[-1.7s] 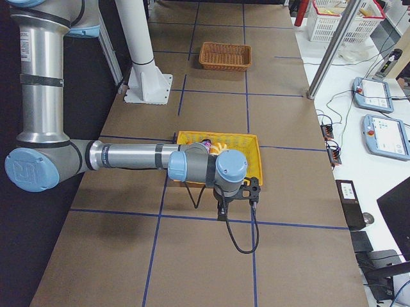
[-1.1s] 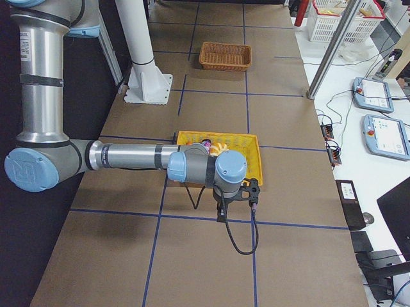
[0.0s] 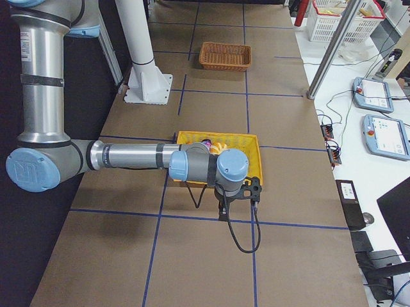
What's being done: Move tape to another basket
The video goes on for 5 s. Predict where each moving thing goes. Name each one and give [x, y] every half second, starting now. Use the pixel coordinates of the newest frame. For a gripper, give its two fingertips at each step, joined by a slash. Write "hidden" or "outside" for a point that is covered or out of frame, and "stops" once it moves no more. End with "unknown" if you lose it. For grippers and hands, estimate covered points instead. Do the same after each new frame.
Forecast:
yellow tape roll: hidden hidden hidden [233, 162] [233, 162] [233, 162] [233, 162] [233, 162] [234, 162] [236, 159] [244, 141]
robot's right gripper: [224, 192]/[222, 215] [226, 190]/[225, 213] [238, 180]/[238, 203] [243, 160]/[245, 181] [242, 154]/[244, 173] [241, 150]/[243, 167] [238, 155]/[241, 171] [234, 160]/[236, 175] [234, 163]/[235, 174] [236, 166]/[237, 170] [245, 151]/[246, 155]

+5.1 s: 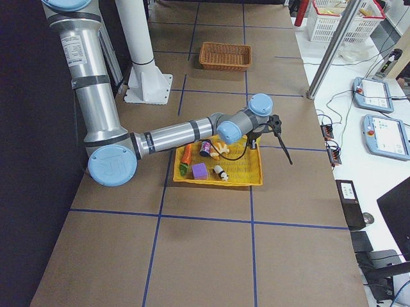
yellow tape roll: [247, 136] [245, 112] [244, 88] [233, 72] [217, 60] [202, 48] [196, 44] [191, 41] [188, 40] stops
robot's left gripper: outside outside [245, 2]/[245, 6] [239, 13]/[241, 15] [229, 24]/[232, 22] [218, 32]/[223, 26] [209, 33]/[217, 22] [201, 33]/[210, 20] [195, 36]/[204, 24] [189, 38]/[199, 26] [186, 39]/[196, 27]
robot's right gripper: [249, 142]/[249, 146] [251, 107]/[251, 111] [242, 88]/[242, 91] [226, 73]/[225, 76] [211, 59]/[210, 63] [200, 55]/[199, 59] [192, 50]/[191, 54] [189, 47]/[188, 51] stops

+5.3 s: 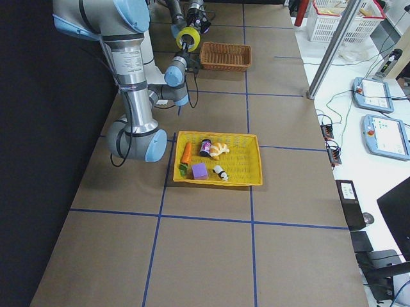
yellow tape roll: [188, 39] [187, 38] [185, 37] [192, 34] [204, 35] [216, 36] [222, 42] [224, 49] [224, 52] [225, 55] [225, 58]
robot's left gripper: [186, 39]/[196, 27] [186, 39]/[195, 28] [189, 36]/[191, 33] [194, 33]/[197, 31] [213, 32]/[215, 30] [221, 38]/[222, 37] [225, 45]/[226, 44] [225, 51]/[226, 52] [223, 54]/[224, 55] [223, 49]/[225, 52] [236, 27]/[237, 30]
robot's right gripper: [187, 46]/[187, 49] [188, 46]/[187, 49] [188, 42]/[186, 54] [189, 41]/[186, 56] [199, 43]/[197, 59] [217, 52]/[215, 69] [231, 69]/[230, 85] [238, 87]/[241, 101] [244, 101]/[249, 115] [246, 110]/[252, 125] [248, 134]/[257, 149]

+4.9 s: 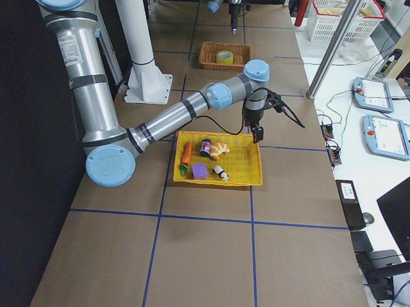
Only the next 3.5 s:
robot's left gripper: [232, 34]/[233, 37] [242, 10]/[241, 14] outside outside outside stops
robot's right gripper: [247, 126]/[255, 141] [245, 153]/[253, 171] [238, 169]/[241, 191] [231, 186]/[233, 208] [228, 191]/[230, 213] stops

